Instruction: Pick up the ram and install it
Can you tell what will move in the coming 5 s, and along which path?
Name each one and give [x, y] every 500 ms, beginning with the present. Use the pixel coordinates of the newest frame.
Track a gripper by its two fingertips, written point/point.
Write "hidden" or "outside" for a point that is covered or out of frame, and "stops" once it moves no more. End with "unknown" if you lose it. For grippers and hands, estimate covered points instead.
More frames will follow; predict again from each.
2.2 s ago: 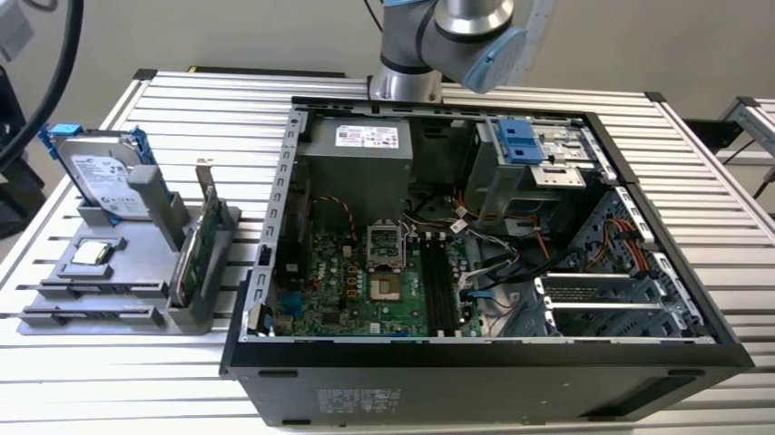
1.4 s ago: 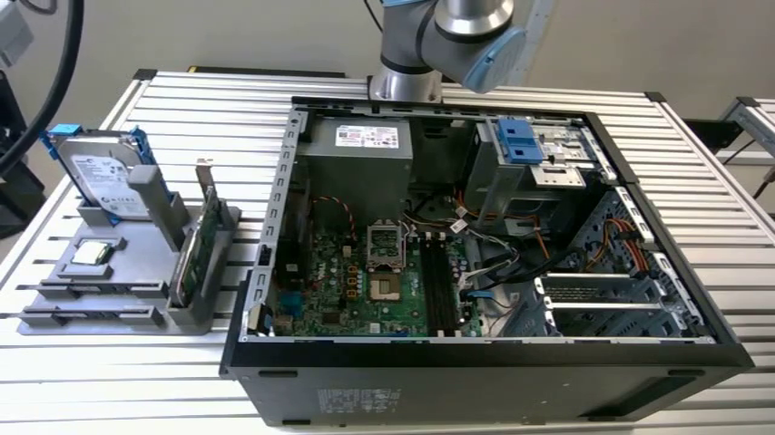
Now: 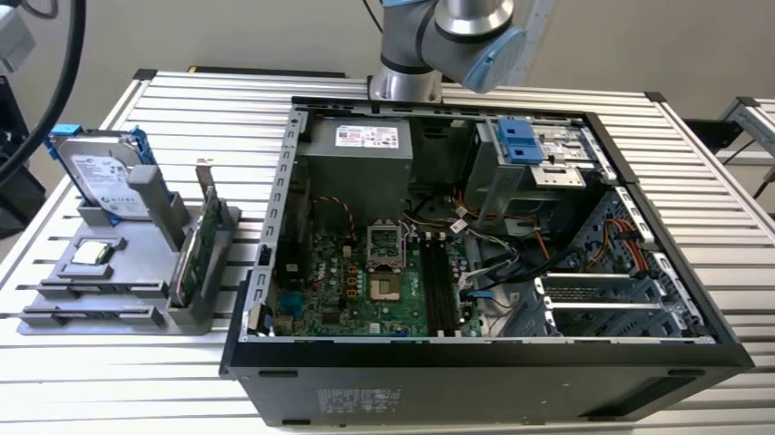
gripper: outside/[37, 170] outside/[37, 170] outside/[38, 171] outside/[38, 172] outside/[39, 173] [5, 253]/[43, 178] stops

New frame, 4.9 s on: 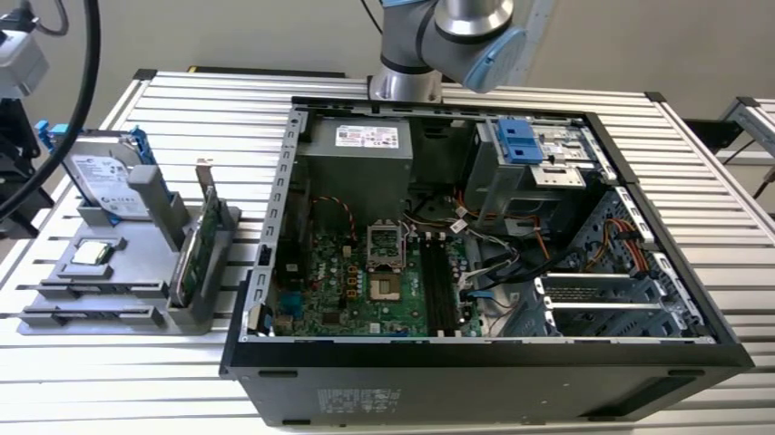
gripper: [8, 257]/[46, 182] [9, 257]/[46, 183] [10, 258]/[47, 184] [11, 259]/[48, 185] [11, 260]/[48, 185] [12, 261]/[49, 186] [13, 262]/[50, 188] [14, 264]/[51, 190] [16, 265]/[52, 191] stops

